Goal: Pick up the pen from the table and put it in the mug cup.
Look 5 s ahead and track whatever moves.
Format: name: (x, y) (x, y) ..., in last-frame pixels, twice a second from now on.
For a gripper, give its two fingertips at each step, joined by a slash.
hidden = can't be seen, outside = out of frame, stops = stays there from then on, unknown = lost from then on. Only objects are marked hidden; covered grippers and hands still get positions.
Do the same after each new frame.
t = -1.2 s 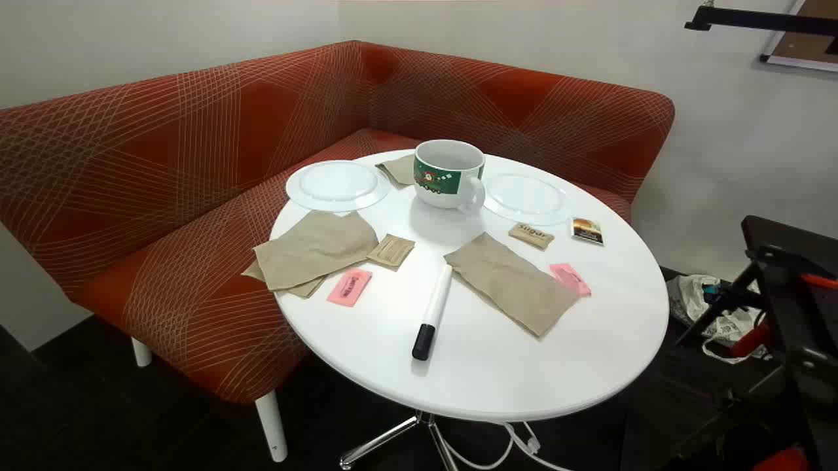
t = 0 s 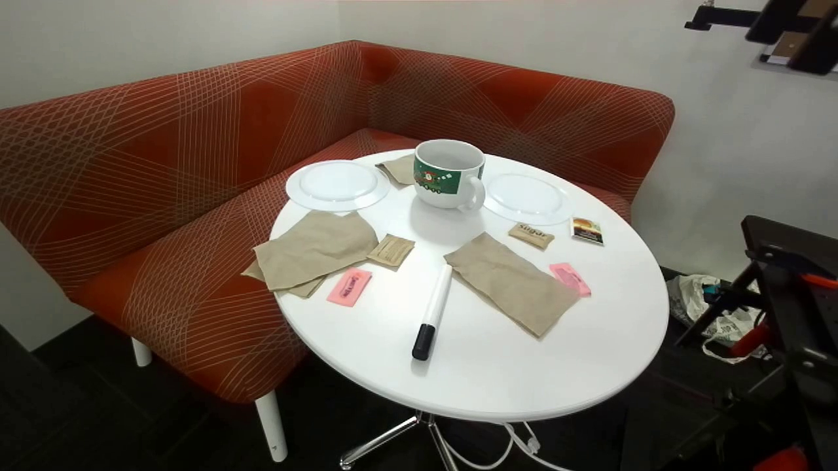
white marker pen with black cap: (433, 313) (433, 313) (433, 313) (433, 313) (433, 313) (433, 313) (433, 313) (431, 313) (418, 310) (408, 295) (438, 196)
gripper: (758, 40)/(803, 66) (651, 117)/(641, 139) (581, 187)/(518, 202) (534, 234)/(455, 240) (489, 250)/(412, 248) (463, 268)/(391, 263) (454, 286)/(385, 281) (446, 296)/(391, 292) (424, 294)/(406, 293) (413, 281)/(397, 281) (432, 174)/(416, 173)

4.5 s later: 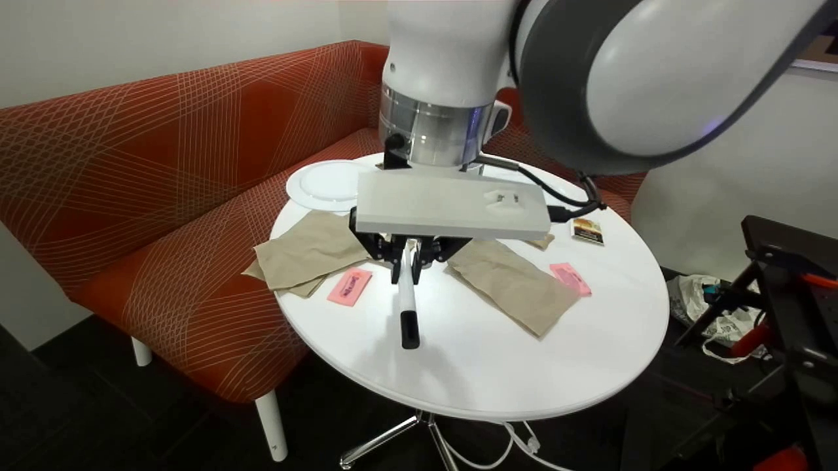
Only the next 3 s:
white marker pen with black cap: (407, 294) (440, 189) (468, 102) (477, 77) (473, 77) (464, 103) (454, 129)
gripper: (412, 277)/(397, 277) (435, 165)/(419, 165) (469, 77)/(456, 75) (481, 53)/(469, 51) (475, 56)/(463, 55) (465, 90)/(454, 89) (458, 112)/(446, 112)

